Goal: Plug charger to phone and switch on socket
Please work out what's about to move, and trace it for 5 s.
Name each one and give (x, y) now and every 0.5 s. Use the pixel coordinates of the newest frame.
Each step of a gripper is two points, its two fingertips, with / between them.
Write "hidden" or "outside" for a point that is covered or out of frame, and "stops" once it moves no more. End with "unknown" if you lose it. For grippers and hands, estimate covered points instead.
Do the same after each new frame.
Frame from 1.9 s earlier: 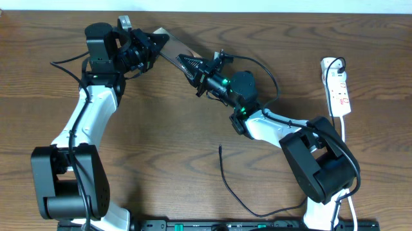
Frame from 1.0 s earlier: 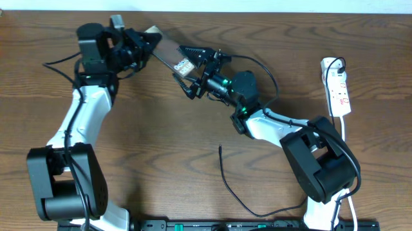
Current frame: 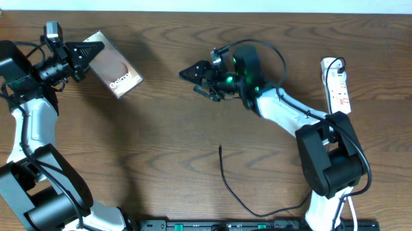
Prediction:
robot's right gripper: (181, 76)/(195, 89) (199, 102)/(229, 105) (210, 140)/(240, 141) (202, 150)/(232, 149) (204, 151)/(229, 151) (205, 156)/(228, 155) (209, 156)/(226, 156) (213, 156)/(221, 155) (215, 155)/(218, 155) (217, 155)/(217, 155) (221, 160)/(221, 160)

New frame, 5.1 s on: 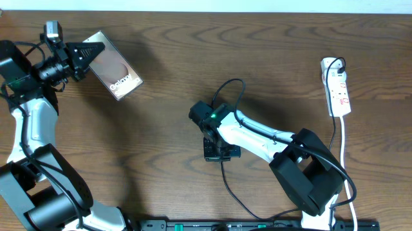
Galaxy smartphone: (113, 65) (113, 65) (113, 65) (113, 65) (121, 65) (133, 66) (139, 66) (143, 67) stops
black charger cable: (288, 211) (288, 211) (288, 211) (279, 187) (271, 175) (266, 168) (263, 164) stops
robot's left gripper: (103, 46)/(103, 46) (103, 46)/(103, 46) (103, 46)/(103, 46) (103, 46)/(103, 46) (112, 46)/(112, 45) (127, 46)/(127, 45) (135, 46)/(135, 46) (136, 46)/(136, 45) (144, 46)/(144, 46) stops
robot's right gripper: (221, 160)/(221, 160) (221, 161)/(221, 161) (220, 160)/(220, 160) (181, 138)/(181, 138) (170, 132)/(170, 132) (164, 122)/(164, 122) (164, 116)/(164, 116) (166, 111)/(166, 111) stops

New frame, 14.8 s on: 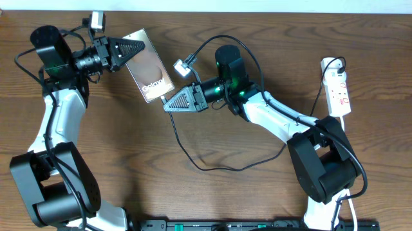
Galaxy smartphone: (148, 66) (150, 66) (150, 66) (148, 65) (144, 65) (139, 65) (135, 82) (130, 103) (127, 116) (131, 116) (136, 115)
black charger cable: (263, 162) (263, 162) (262, 161) (261, 160) (260, 159) (259, 157) (263, 159) (268, 162) (272, 164) (274, 164) (276, 165)
robot's left gripper: (143, 45)/(143, 45) (147, 45)/(147, 45) (147, 45)/(147, 45) (147, 44)/(147, 44) (149, 46)/(149, 46) (140, 45)/(140, 45) (122, 70)/(122, 69) (113, 92)/(113, 91) (121, 106)/(121, 106) (120, 108)/(122, 104) (120, 111)/(123, 105)
robot's right gripper: (165, 107)/(165, 107) (165, 107)/(165, 107) (165, 107)/(165, 107) (165, 106)/(165, 106) (164, 102)/(165, 98) (173, 92)/(175, 89) (194, 73)/(196, 74) stops

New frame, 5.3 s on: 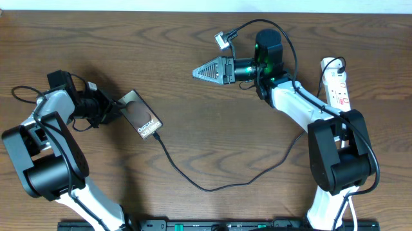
robot's left gripper: (120, 112)/(124, 106) (121, 105)/(125, 99) (107, 79)/(123, 68) (121, 76)/(140, 68) stops
robot's right gripper: (194, 73)/(197, 75) (194, 73)/(197, 75) (200, 83)/(214, 93) (285, 22)/(314, 33) (406, 27)/outside (354, 65)/(368, 80) (332, 70)/(352, 80) (328, 73)/(348, 84) (327, 75)/(346, 86) stops

